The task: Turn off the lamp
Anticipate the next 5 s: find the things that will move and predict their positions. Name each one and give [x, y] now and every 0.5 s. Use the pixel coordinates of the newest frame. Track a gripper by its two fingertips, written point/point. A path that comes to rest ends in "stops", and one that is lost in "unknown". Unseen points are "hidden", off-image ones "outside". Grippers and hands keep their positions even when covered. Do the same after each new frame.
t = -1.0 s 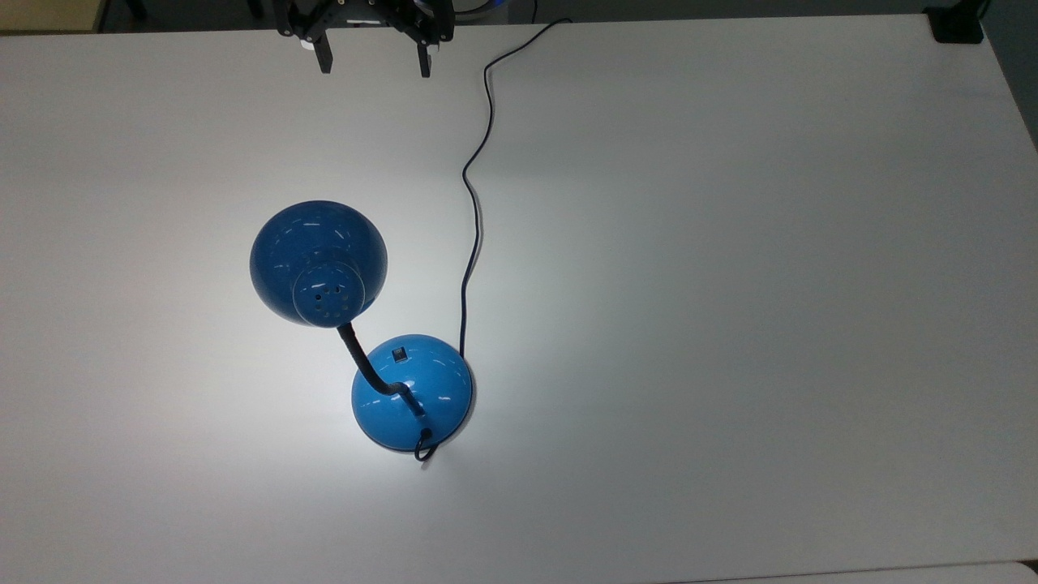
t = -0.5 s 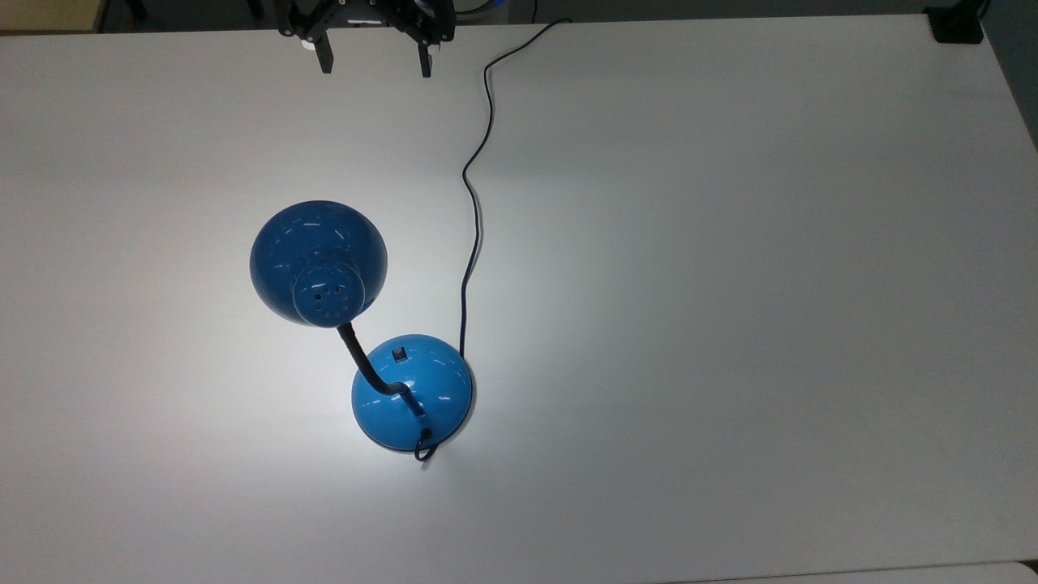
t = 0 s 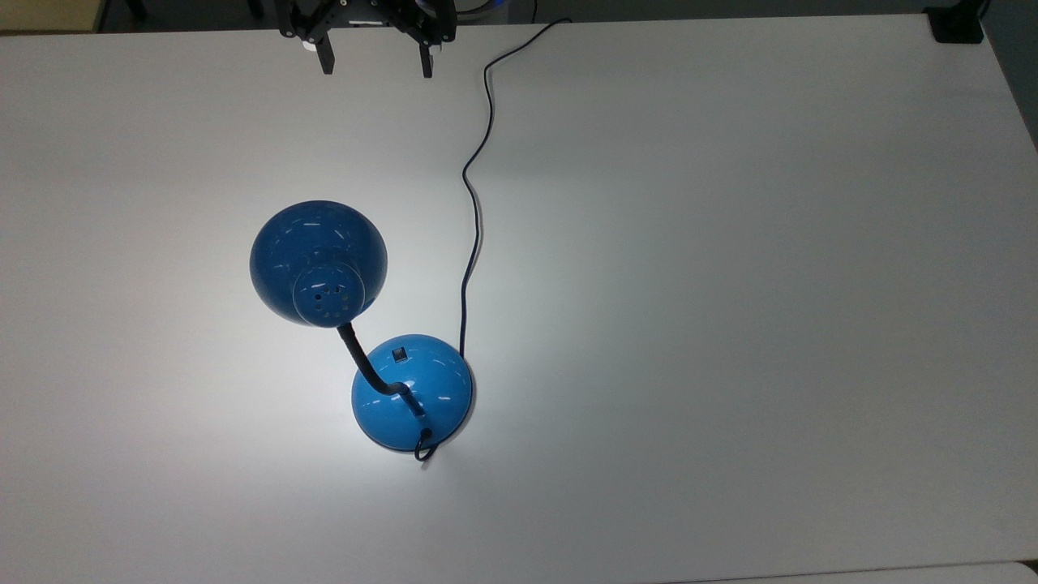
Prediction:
gripper: [332, 67]/[421, 69] [334, 101]/[403, 87] [369, 194]/[373, 193] [377, 283]/[378, 283] [380, 328]/[381, 328] [392, 340]/[393, 340] [402, 349]/[403, 349] [401, 351]/[402, 351] [400, 349]/[401, 349] [394, 309]/[395, 309] [361, 169]/[400, 164]

